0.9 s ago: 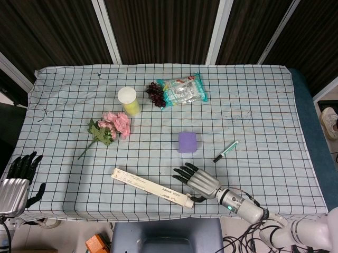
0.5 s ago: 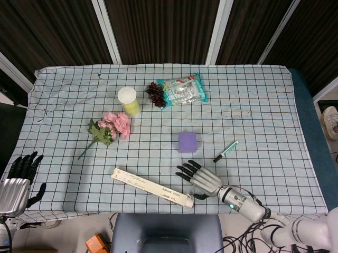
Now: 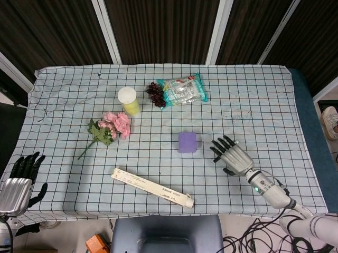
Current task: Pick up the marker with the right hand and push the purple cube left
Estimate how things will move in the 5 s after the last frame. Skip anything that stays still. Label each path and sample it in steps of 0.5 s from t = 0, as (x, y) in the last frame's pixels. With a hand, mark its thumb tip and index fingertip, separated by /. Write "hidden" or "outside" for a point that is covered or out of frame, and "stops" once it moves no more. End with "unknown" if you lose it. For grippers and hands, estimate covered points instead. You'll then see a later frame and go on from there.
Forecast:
green and white marker with black cap: (226, 151) (226, 151) (226, 151) (227, 153) (227, 154) (227, 151) (219, 145) (210, 142) (202, 142) (186, 142) (167, 145)
purple cube: (187, 142) (187, 142) (187, 142) (187, 142) (187, 142) (187, 142) (187, 142) (185, 142) (178, 142) (162, 143) (144, 145)
left robot hand: (46, 183)/(44, 156) (48, 183)/(47, 155) (48, 182)/(48, 154) (48, 182)/(48, 154) (48, 182)/(47, 154) (48, 182)/(48, 154) (48, 182)/(47, 154) (47, 182)/(46, 154) (44, 182)/(43, 154) (42, 183)/(40, 155) (39, 183)/(37, 155)
right robot hand: (223, 169)/(210, 148) (228, 159)/(221, 143) (228, 156)/(223, 142) (226, 156)/(222, 143) (226, 157)/(223, 145) (227, 154)/(224, 143) (219, 148)/(216, 137) (209, 145)/(206, 134) (201, 144)/(198, 133) (185, 146)/(181, 134) (167, 149)/(162, 138)

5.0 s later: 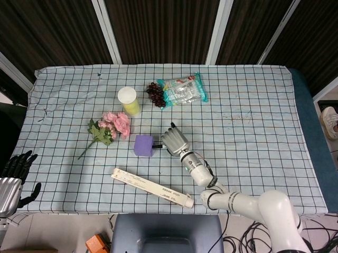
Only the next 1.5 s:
green and white marker with black cap: (167, 145) (190, 141) (211, 145) (210, 144)
left robot hand: (39, 183)/(37, 155) (41, 184)/(38, 155) (45, 183)/(44, 154) (43, 183)/(42, 155)
right robot hand: (167, 149)/(162, 138) (189, 144)/(185, 133) (210, 148)/(207, 137) (215, 152)/(205, 130)

